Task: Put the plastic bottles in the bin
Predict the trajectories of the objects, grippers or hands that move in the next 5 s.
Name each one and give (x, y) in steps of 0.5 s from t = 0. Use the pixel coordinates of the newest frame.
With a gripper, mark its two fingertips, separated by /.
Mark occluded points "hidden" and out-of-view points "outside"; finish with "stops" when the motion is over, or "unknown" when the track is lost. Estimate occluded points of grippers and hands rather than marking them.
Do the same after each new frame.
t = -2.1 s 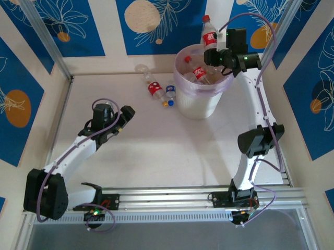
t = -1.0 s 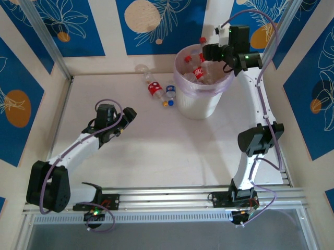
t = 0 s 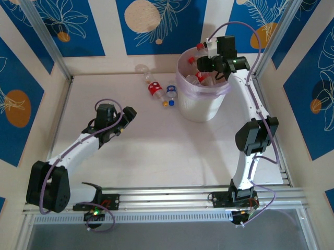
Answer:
clear bottle with yellow cap: (154, 87) (154, 87) (154, 87) (154, 87) (154, 87) (154, 87) (152, 91) (150, 95) (153, 102) (149, 104) (148, 105)
robot's left gripper: (124, 125)/(134, 114) (124, 125)/(134, 113) (128, 117)/(138, 106) (132, 109)/(143, 99) (137, 100)/(149, 90) (146, 93)/(159, 85) (146, 96)/(155, 91) (144, 101)/(151, 97) (149, 105)/(156, 104) (146, 110)/(152, 112) (143, 110)/(149, 112)
robot's right gripper: (201, 64)/(211, 61) (203, 67)/(217, 63) (209, 52)/(217, 50) (206, 63)/(213, 62) (203, 64)/(219, 61) (210, 88)/(227, 86) (215, 100)/(232, 99) (215, 105)/(232, 104) (190, 107)/(205, 106) (156, 103)/(171, 104) (143, 94)/(158, 95)

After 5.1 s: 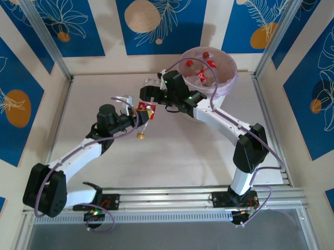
clear cola bottle with red cap: (210, 69) (210, 69) (210, 69) (210, 69) (210, 69) (208, 69) (204, 68) (202, 70) (199, 72) (197, 73) (197, 74)
clear bottle with yellow cap: (148, 105) (153, 80) (158, 55) (204, 39) (227, 47) (221, 58) (219, 62) (215, 63) (212, 64) stops
robot's left gripper: (144, 110)/(150, 112) (142, 106)/(153, 109) (131, 103)/(142, 106) (132, 112)/(144, 111) (133, 115)/(144, 112) (133, 116)/(144, 113) (134, 117)/(145, 114) (136, 116)/(146, 112) (138, 114)/(149, 109) (145, 102)/(157, 96) (156, 96)/(169, 91)
robot's right gripper: (142, 94)/(156, 96) (141, 89)/(151, 90) (151, 46)/(163, 43) (200, 31)/(213, 25) (223, 39)/(236, 36) (216, 53)/(228, 50) (211, 55)/(227, 52) (217, 46)/(230, 44) (207, 56)/(217, 56) (203, 57)/(215, 56) (214, 63)/(230, 62)

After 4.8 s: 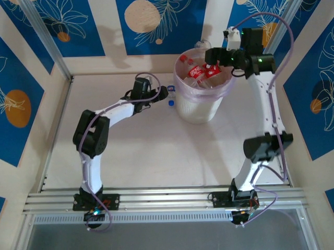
small bottle with blue label: (171, 92) (171, 92) (168, 91) (166, 93) (153, 93) (142, 91) (147, 89) (156, 87) (171, 62) (208, 53) (205, 64)
robot's left gripper: (153, 97)/(166, 92) (160, 97)/(173, 93) (163, 101)/(173, 97) (162, 101)/(171, 99) (149, 103)/(156, 100) (136, 101)/(143, 99) (146, 101)/(152, 100) (153, 101)/(158, 100) (146, 105)/(157, 104) (137, 116)/(151, 113) (137, 115)/(151, 113)
robot's right gripper: (208, 56)/(223, 55) (221, 81)/(238, 82) (223, 100)/(239, 102) (226, 101)/(242, 103) (217, 99)/(234, 100) (172, 93)/(187, 92) (146, 86)/(161, 87) (147, 85)/(157, 87) (164, 60)/(173, 60) (202, 51)/(213, 48) (192, 68)/(202, 63)

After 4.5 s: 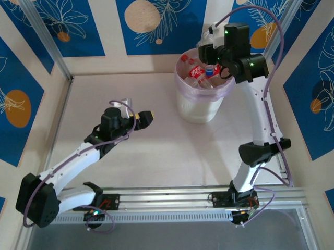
clear cola bottle with red cap: (198, 74) (198, 74) (197, 74) (197, 75) (197, 76) (197, 76) (191, 77) (182, 78) (172, 80) (168, 82) (165, 84)
clear bottle with yellow cap: (211, 64) (211, 64) (211, 64) (211, 64) (212, 63) (212, 63) (206, 64) (196, 65) (186, 66) (182, 67) (179, 68)
small bottle with blue label: (208, 53) (205, 64) (202, 76) (200, 77) (199, 77) (199, 77) (194, 78) (185, 80) (175, 82) (172, 84) (170, 85)
white bin with purple liner: (202, 86) (202, 86) (202, 86) (202, 86) (202, 86) (202, 86) (197, 87) (188, 89) (178, 90) (175, 91) (173, 92)
robot's left gripper: (137, 116)/(151, 113) (137, 115)/(151, 113) (138, 115)/(152, 113) (138, 115)/(152, 112) (138, 114)/(152, 112) (139, 114)/(152, 112) (139, 114)/(152, 112) (135, 116)/(150, 114) (128, 117)/(143, 114) (101, 119)/(120, 115) (90, 126)/(109, 125)
robot's right gripper: (203, 51)/(213, 48) (192, 68)/(202, 63) (191, 65)/(206, 59) (198, 76)/(209, 74) (198, 70)/(210, 69) (235, 64)/(246, 68) (234, 68)/(241, 72) (224, 72)/(230, 75) (203, 77)/(209, 79) (217, 84)/(233, 89) (218, 115)/(235, 118)

